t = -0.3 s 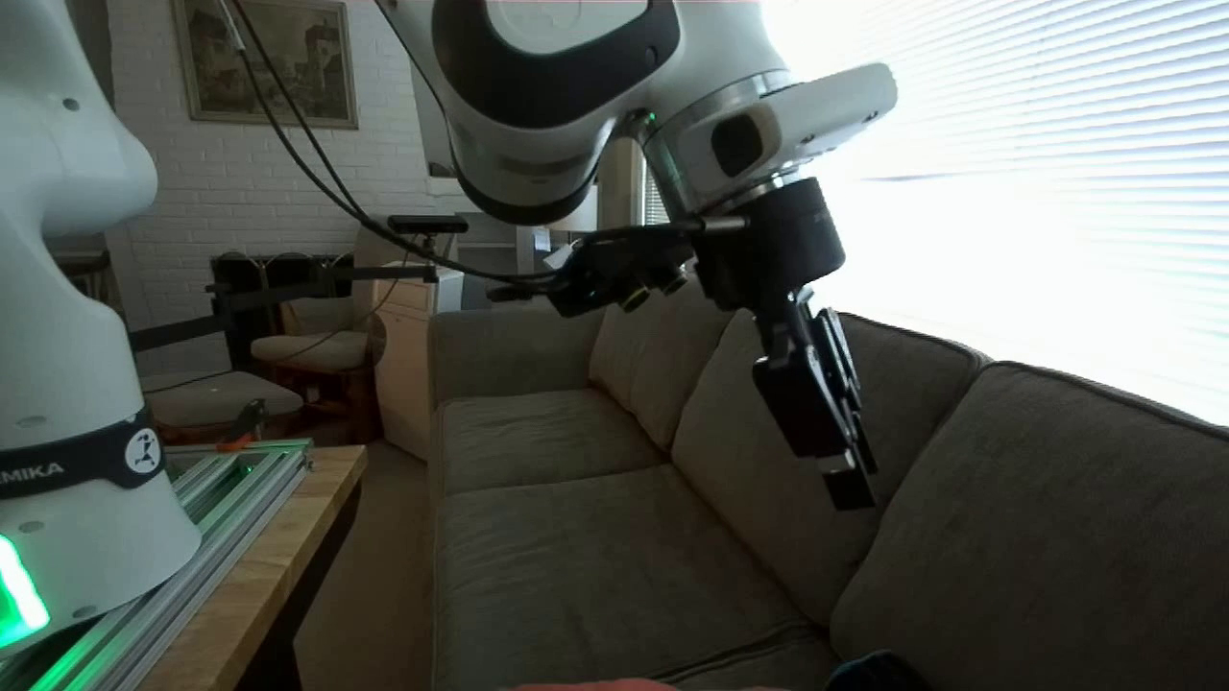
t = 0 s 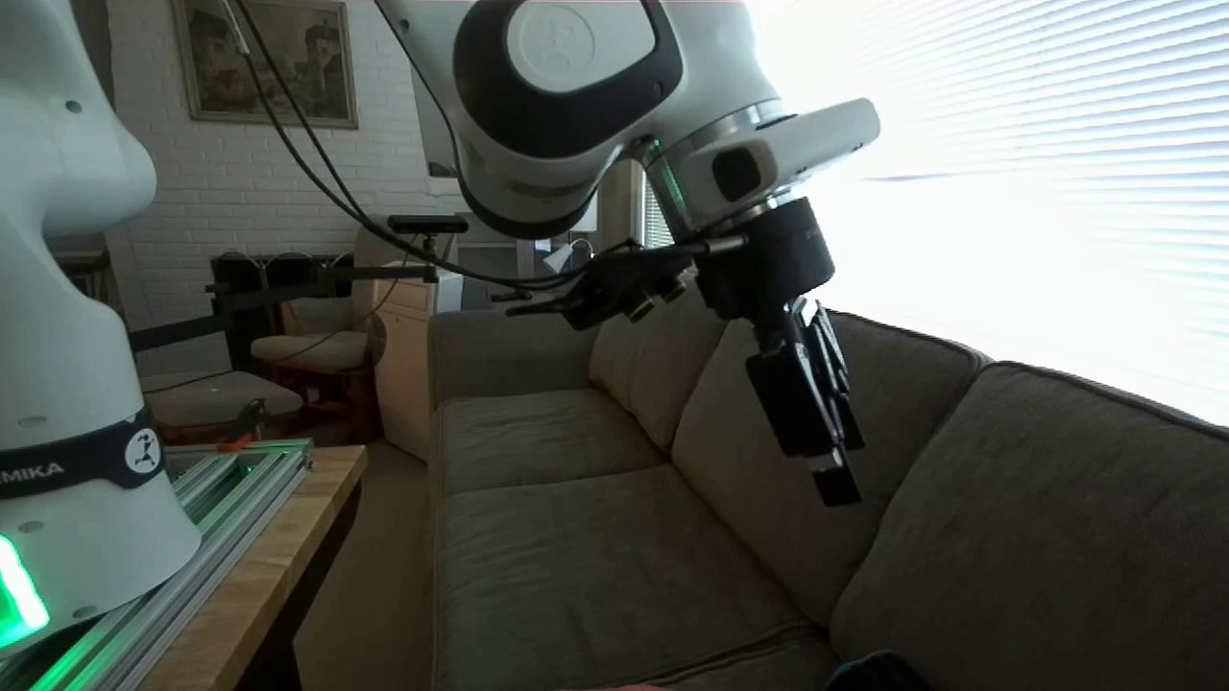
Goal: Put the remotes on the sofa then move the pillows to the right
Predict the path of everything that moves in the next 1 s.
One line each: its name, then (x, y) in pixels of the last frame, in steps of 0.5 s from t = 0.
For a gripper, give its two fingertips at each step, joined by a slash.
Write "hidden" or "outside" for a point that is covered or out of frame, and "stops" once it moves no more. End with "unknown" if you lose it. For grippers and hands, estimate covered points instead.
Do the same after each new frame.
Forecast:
gripper: (847, 497)/(851, 448) (708, 438)/(722, 392) (670, 388)/(663, 357)

